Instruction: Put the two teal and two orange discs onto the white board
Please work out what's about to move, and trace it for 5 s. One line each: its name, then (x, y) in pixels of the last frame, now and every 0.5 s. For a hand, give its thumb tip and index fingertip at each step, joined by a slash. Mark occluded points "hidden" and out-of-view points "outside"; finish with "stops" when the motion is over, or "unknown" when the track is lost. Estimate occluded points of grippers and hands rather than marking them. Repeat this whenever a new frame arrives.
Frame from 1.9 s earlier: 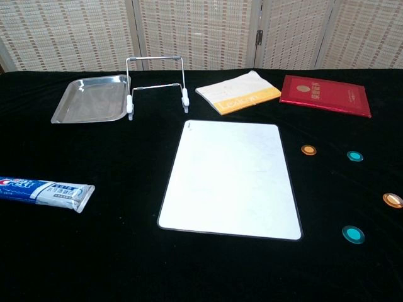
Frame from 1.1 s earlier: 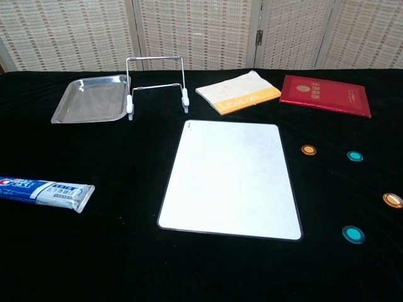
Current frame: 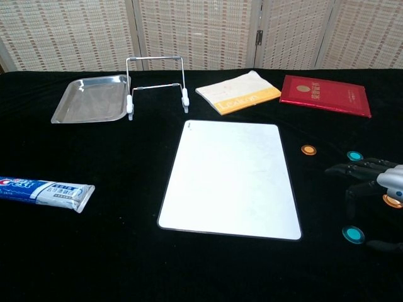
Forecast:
teal disc: (353, 235) (353, 235) (351, 233) (325, 210) (279, 196) (227, 200) (219, 206) stops
right robot hand: (367, 244)/(351, 218) (362, 247)/(346, 223) (355, 245)/(344, 225) (327, 222)/(317, 202) (280, 207)/(272, 188) (236, 201)/(219, 174) (287, 168)/(264, 137) (356, 153)/(345, 136) (363, 161)/(355, 149) (356, 162)/(349, 150) (358, 158)/(352, 147)

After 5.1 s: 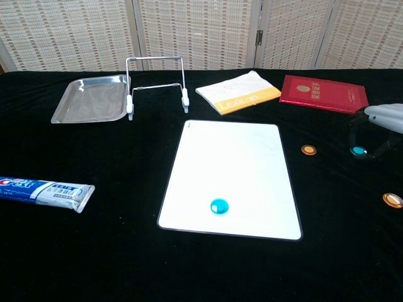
teal disc: (358, 151) (298, 157) (252, 199) (249, 208) (249, 211) stops
orange disc: (393, 201) (393, 201) hidden hidden (393, 201) (393, 201) (393, 201) (394, 201) (387, 201) (359, 179) (261, 155)
right robot hand: (358, 157)/(353, 146) (295, 167)/(290, 153) (251, 211)/(243, 195) (252, 215)/(239, 199) (281, 187)/(260, 165) (362, 199)/(346, 178) (400, 210)/(387, 192) (400, 212)/(389, 193) (391, 210)/(383, 193) (364, 187)/(356, 171) (264, 164)/(258, 150)

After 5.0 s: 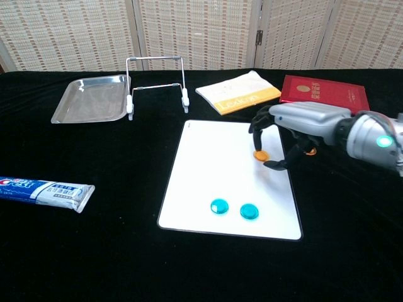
orange disc: (261, 155) (220, 162) (219, 170) stops
orange disc: (309, 150) hidden (309, 150) (309, 150) (309, 150) (309, 150) (309, 150) (293, 150) (259, 159) (245, 166) (244, 170)
right robot hand: (264, 164)/(258, 150) (224, 170)/(219, 157) (248, 158)/(233, 135) (311, 148)/(302, 133) (316, 155)/(308, 143) (314, 157)/(308, 144) (314, 156)/(307, 144) (298, 157)/(290, 145) (265, 166)/(255, 154) (262, 161)/(250, 144) (292, 134)/(273, 104)

